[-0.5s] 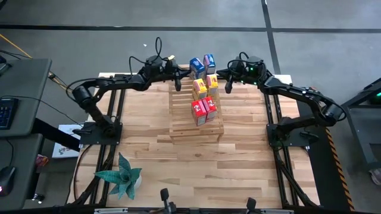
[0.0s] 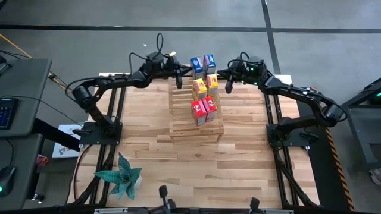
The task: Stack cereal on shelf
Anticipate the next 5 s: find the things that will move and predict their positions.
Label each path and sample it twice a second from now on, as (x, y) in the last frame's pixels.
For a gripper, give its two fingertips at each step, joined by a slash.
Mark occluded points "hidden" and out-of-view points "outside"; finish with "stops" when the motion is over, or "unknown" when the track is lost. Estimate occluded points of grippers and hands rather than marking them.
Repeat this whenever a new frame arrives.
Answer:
robot's left gripper: (192, 69)/(192, 69) (183, 92)/(183, 92) (190, 116)/(190, 116) (190, 115)/(190, 115) (195, 118)/(195, 118) (196, 111)/(196, 111) (194, 106)/(194, 106) (169, 96)/(169, 96) (160, 112)/(160, 112) (157, 121)/(157, 121) (157, 121)/(157, 121)
robot's right gripper: (217, 72)/(217, 72) (223, 88)/(223, 88) (220, 104)/(220, 104) (219, 106)/(219, 106) (219, 108)/(219, 108) (218, 113)/(218, 113) (218, 114)/(218, 114) (228, 108)/(228, 108) (228, 108)/(228, 108) (231, 114)/(231, 114) (236, 119)/(236, 119)

